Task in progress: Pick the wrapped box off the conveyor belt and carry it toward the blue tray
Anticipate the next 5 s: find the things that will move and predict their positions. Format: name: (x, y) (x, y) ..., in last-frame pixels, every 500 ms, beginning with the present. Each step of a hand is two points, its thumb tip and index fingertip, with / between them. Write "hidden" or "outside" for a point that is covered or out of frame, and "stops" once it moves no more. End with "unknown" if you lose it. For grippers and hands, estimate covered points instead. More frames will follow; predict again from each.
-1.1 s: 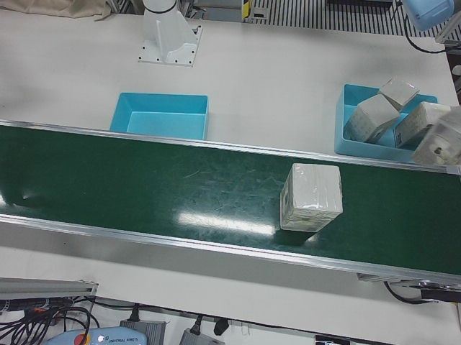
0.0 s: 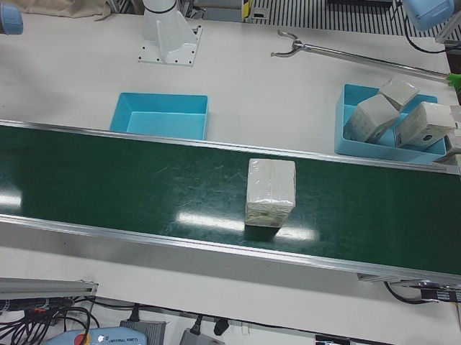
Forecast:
plastic-wrapped white box: (270, 193) (251, 190) (231, 188) (212, 186) (195, 184) (177, 182) (160, 180) (144, 179) (127, 176) (110, 174) (94, 172)
blue plastic tray: (390, 124) (383, 100) (377, 77) (372, 67) (369, 71) (366, 74) (366, 74) (327, 75) (255, 77) (217, 79) (220, 82)
reacher tool with green handle: (375, 62) (375, 62) (375, 62) (375, 62) hidden hidden (441, 71) (409, 72) (349, 74) (315, 76) (310, 76)
small white carton: (396, 97) (401, 110) (405, 123) (408, 129) stops
white printed carton: (424, 127) (414, 134) (405, 142) (399, 146) stops
black and white robot hand: outside outside (9, 114)/(7, 122) (10, 114)/(8, 122) (12, 114)/(8, 123) (13, 115)/(9, 124) (10, 113)/(7, 122) (13, 111)/(11, 119) (18, 109)/(18, 116) (25, 109)/(26, 116) (31, 111)/(35, 119)
human hand: outside outside (436, 40)/(436, 28) (436, 40)/(436, 28) outside outside outside outside outside (407, 82)/(399, 76) (414, 71)/(405, 61)

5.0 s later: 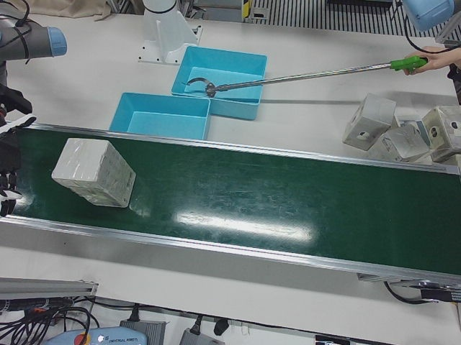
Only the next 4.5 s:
plastic-wrapped white box: (94, 172) (77, 171) (62, 169) (51, 167) (39, 165) (34, 156) (52, 116) (70, 76) (94, 66) (120, 68)
blue plastic tray: (220, 82) (202, 81) (185, 80) (183, 79) (180, 79) stops
reacher tool with green handle: (310, 76) (292, 75) (280, 74) (305, 68) (330, 62) (350, 57) stops
small white carton: (408, 129) (408, 129) (408, 129) (408, 129) (408, 129) (408, 130) (409, 130) (410, 131) (415, 136) (422, 142)
black and white robot hand: (31, 111)/(35, 119) (30, 110)/(39, 121) (30, 110)/(42, 126) (31, 111)/(39, 148) (32, 113)/(35, 171) (35, 108)/(36, 180) (46, 75)/(56, 141) (57, 42)/(75, 102) (75, 37)/(97, 96) (94, 43)/(119, 103)
human hand: (414, 71)/(405, 61) (388, 77)/(380, 71) (368, 82)/(361, 78) (394, 80)/(389, 70) (420, 77)/(417, 61) (441, 75)/(439, 55) outside outside outside (440, 142)/(412, 124)

